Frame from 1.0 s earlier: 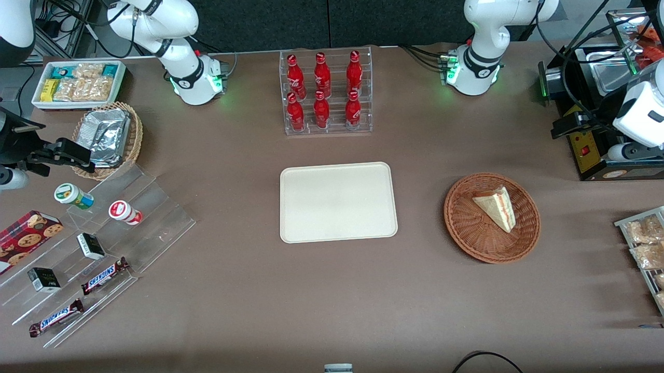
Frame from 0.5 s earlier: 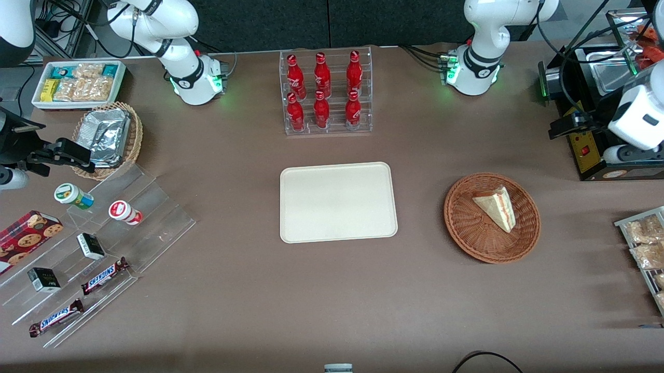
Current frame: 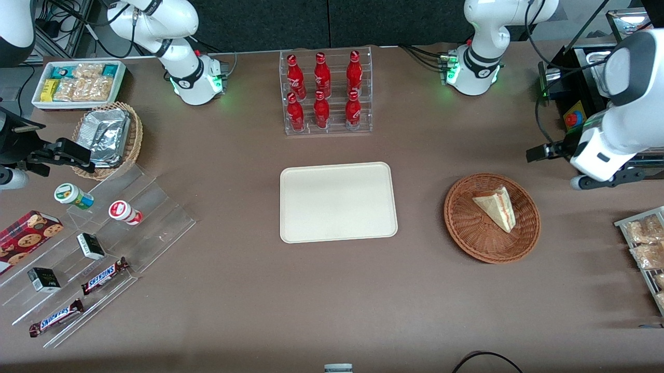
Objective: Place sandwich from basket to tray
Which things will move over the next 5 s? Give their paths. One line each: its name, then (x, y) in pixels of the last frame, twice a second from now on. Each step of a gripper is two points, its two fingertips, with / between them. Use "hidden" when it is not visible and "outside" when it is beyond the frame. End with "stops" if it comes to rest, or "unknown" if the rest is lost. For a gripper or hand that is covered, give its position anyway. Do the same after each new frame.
triangular sandwich: (497, 207) (497, 207) (497, 207) (497, 207) (497, 207) (497, 207) (500, 205) (469, 203) (407, 200) (363, 202) (344, 201)
gripper: (530, 158)/(565, 151) (515, 186)/(541, 171) (501, 197)/(522, 178) (495, 206)/(515, 187) (490, 210)/(509, 191) (487, 207)/(502, 193) (495, 198)/(502, 192) (468, 193)/(473, 190) (400, 182)/(406, 180) (359, 187)/(365, 186) (341, 189)/(347, 188)

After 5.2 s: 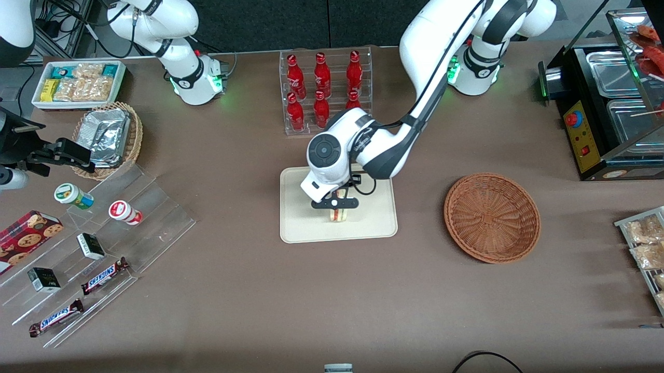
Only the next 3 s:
gripper: (339, 188)/(344, 188) (337, 191)/(342, 191) (339, 193)/(344, 193) (329, 194)/(352, 191) (329, 193)/(357, 189) (366, 206)/(396, 196) (412, 215)/(444, 203)

